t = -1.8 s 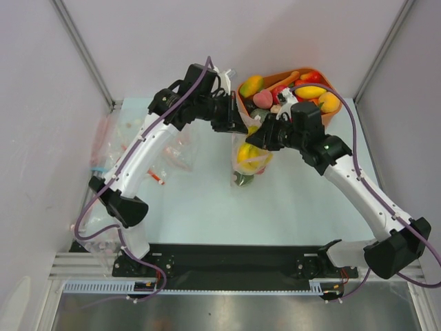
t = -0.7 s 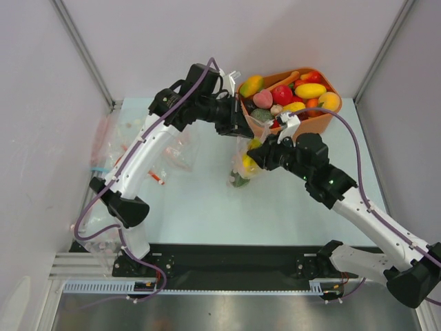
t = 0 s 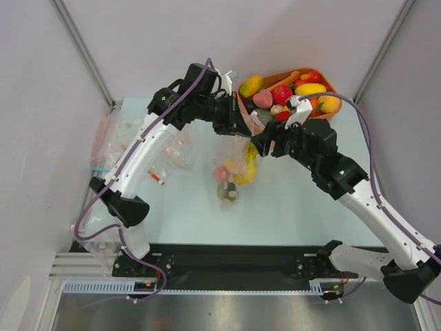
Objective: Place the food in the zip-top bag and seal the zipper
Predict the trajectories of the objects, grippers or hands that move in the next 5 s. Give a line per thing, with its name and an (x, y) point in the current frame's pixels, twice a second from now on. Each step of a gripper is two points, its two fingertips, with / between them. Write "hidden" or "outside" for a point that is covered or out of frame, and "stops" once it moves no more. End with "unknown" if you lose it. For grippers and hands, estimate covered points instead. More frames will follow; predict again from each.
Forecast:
clear zip-top bag: (238, 161) (241, 159) (246, 160) (239, 155) (234, 151) stops
yellow banana bunch: (247, 164) (248, 165) (251, 167) (241, 163) (234, 158) stops
green and yellow fruit: (228, 192) (230, 188) (236, 190) (229, 182) (225, 175) stops
small pink peach: (221, 174) (226, 171) (235, 176) hidden hidden hidden (219, 159) (220, 160) stops
robot's left gripper: (251, 135)/(251, 135) (250, 138)/(250, 138) (245, 141)/(245, 141) (224, 134)/(224, 134) (223, 139)/(223, 139) (227, 136)/(227, 136) (231, 134)/(231, 134) stops
robot's right gripper: (253, 137)/(269, 134) (264, 145)/(278, 146) (264, 142)/(279, 143) (248, 139)/(248, 139) (248, 130)/(253, 131) (269, 117)/(284, 123) (279, 114)/(298, 122) (281, 112)/(303, 116) (274, 116)/(295, 117) (276, 121)/(294, 121) (277, 105)/(295, 106)

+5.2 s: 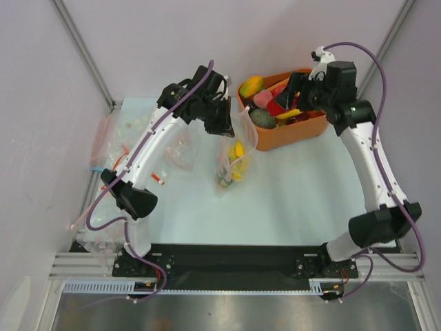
clear zip-top bag: (236, 151) (237, 155) (234, 156) (230, 157) (231, 152) (233, 144) (216, 138) (219, 142) (223, 144) (227, 147) (228, 149)
yellow banana bunch: (236, 160) (238, 162) (236, 164) (232, 163) (233, 162) (234, 157) (217, 151) (222, 156) (225, 158) (229, 161) (231, 163)
red bell pepper: (279, 105) (248, 122) (245, 136) (240, 140) (227, 142) (227, 137) (211, 131) (215, 136) (218, 138) (223, 141) (227, 143)
red apple: (282, 95) (282, 95) (282, 95) (282, 95) (282, 95) (283, 96) (283, 97) (283, 97) (283, 98) (280, 102) (267, 117)
green and yellow fruit: (225, 178) (227, 180) (227, 182) (223, 182) (224, 177) (226, 172) (206, 164) (213, 171) (214, 171) (215, 173) (218, 174)
small pink peach: (224, 160) (226, 163) (221, 165) (215, 165) (218, 161) (221, 156) (202, 148) (209, 155) (210, 156) (212, 157) (216, 158)
robot's left gripper: (233, 135)/(233, 135) (235, 136)/(235, 136) (235, 135)/(235, 135) (234, 135)/(234, 135) (230, 127)/(230, 127) (228, 124)/(228, 124) (213, 119)/(213, 119) (214, 125)/(214, 125) (218, 126)/(218, 126) (227, 131)/(227, 131) (230, 132)/(230, 132)
robot's right gripper: (277, 99)/(295, 99) (246, 122)/(263, 115) (241, 133)/(260, 125) (236, 138)/(255, 131) (239, 126)/(262, 120) (270, 101)/(292, 104) (276, 96)/(297, 103) (276, 89)/(296, 96) (277, 92)/(294, 98) (273, 93)/(292, 97) (260, 119)/(277, 114)

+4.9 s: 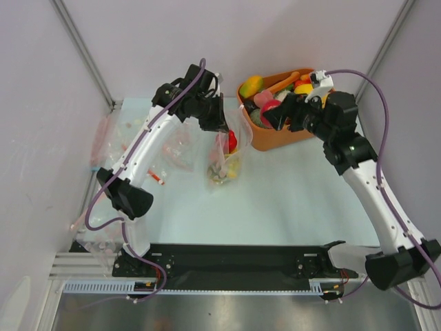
clear zip-top bag: (228, 148) (229, 152) (230, 154) (233, 154) (241, 166) (237, 189) (244, 204) (238, 192) (241, 185) (246, 182) (246, 182)
yellow banana bunch: (230, 163) (232, 165) (234, 167) (234, 168) (243, 183) (238, 205) (249, 218) (245, 199) (252, 193) (263, 193) (263, 193)
red bell pepper: (227, 142) (228, 145) (228, 147) (229, 149) (239, 161) (236, 180) (248, 190) (247, 180) (252, 175) (260, 173) (260, 173)
red apple: (271, 112) (253, 128) (241, 140) (240, 146) (247, 159) (245, 181) (251, 198) (244, 191) (243, 185) stops
green and yellow fruit: (217, 174) (219, 176) (219, 177) (220, 178) (228, 194) (221, 215) (235, 223) hidden hidden hidden hidden
small pink peach: (215, 158) (217, 160) (218, 161) (218, 163) (227, 178) (223, 198) hidden hidden hidden hidden hidden
robot's left gripper: (228, 131)/(228, 131) (232, 133)/(232, 133) (232, 134)/(232, 134) (231, 135)/(231, 135) (238, 147)/(238, 147) (233, 170)/(233, 170) (245, 189)/(245, 189) (238, 173)/(240, 175) (246, 134)/(258, 147) (279, 139)/(284, 149) (268, 144)/(276, 160)
robot's right gripper: (265, 112)/(283, 110) (239, 132)/(255, 126) (238, 141)/(257, 136) (250, 131)/(269, 127) (264, 131)/(276, 127) (262, 156)/(269, 143) (256, 174)/(255, 159) (255, 167)/(255, 167) (262, 148)/(262, 148) (268, 154)/(268, 154) (267, 154)/(267, 154)

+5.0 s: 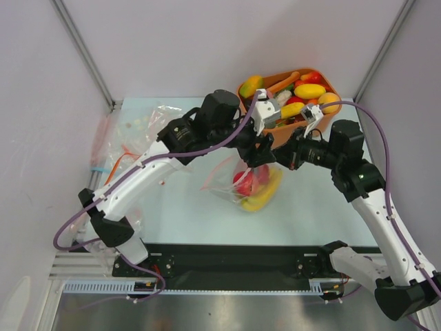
clear zip-top bag: (246, 182) (246, 182) (245, 179) (239, 174) (237, 169) (237, 172) (236, 173) (235, 173) (234, 175) (237, 175) (245, 164)
yellow banana bunch: (263, 193) (262, 193) (261, 192) (255, 187) (255, 185) (254, 185) (253, 185) (252, 187) (250, 191) (253, 191) (261, 180)
red bell pepper: (260, 173) (259, 174) (257, 173) (251, 167) (252, 167) (250, 170) (249, 170) (248, 171) (246, 175) (249, 175) (256, 164)
red apple: (245, 183) (244, 182) (243, 179) (235, 174) (231, 171) (230, 175) (229, 177) (228, 177) (226, 178) (227, 179) (234, 168)
robot's left gripper: (268, 143)/(276, 160) (259, 148)/(268, 164) (243, 139)/(252, 152) (242, 142)/(250, 152) (242, 136)/(248, 143) (250, 134)/(254, 142) (253, 140)/(254, 141) (252, 142)/(253, 143) (254, 145)/(254, 145) (252, 144)/(252, 145) (246, 143)/(246, 144)
robot's right gripper: (267, 154)/(267, 154) (259, 169)/(268, 155) (254, 161)/(262, 145) (251, 148)/(251, 148) (253, 149)/(253, 149) (252, 152)/(252, 152) (251, 153)/(251, 153) (250, 152)/(250, 152) (249, 155)/(249, 145) (249, 148)/(249, 148) (257, 135)/(257, 135)

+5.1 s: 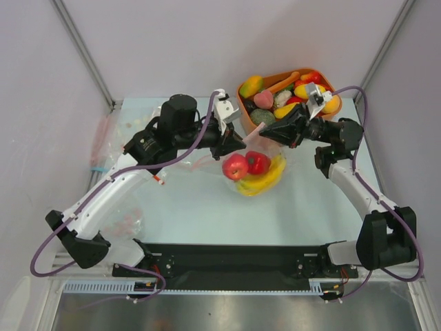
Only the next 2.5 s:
clear zip-top bag: (247, 163) (259, 142) (270, 140) (259, 147) (274, 195) (278, 217)
yellow banana bunch: (262, 179) (265, 161) (275, 163) (267, 170) (278, 192) (276, 201)
red bell pepper: (257, 163) (260, 146) (274, 145) (260, 152) (268, 179) (287, 213)
red apple: (235, 167) (245, 148) (256, 144) (242, 153) (258, 199) (264, 229)
green and yellow fruit: hidden hidden hidden hidden (255, 175) (260, 184)
robot's left gripper: (245, 144)/(245, 144) (222, 152)/(222, 153) (228, 143)/(229, 144) (219, 103)/(242, 114) (184, 135)/(208, 135) (178, 171)/(200, 167)
robot's right gripper: (260, 130)/(260, 130) (277, 108)/(277, 108) (294, 108)/(294, 108) (302, 99)/(323, 104) (320, 103)/(336, 120) (314, 139)/(331, 157)

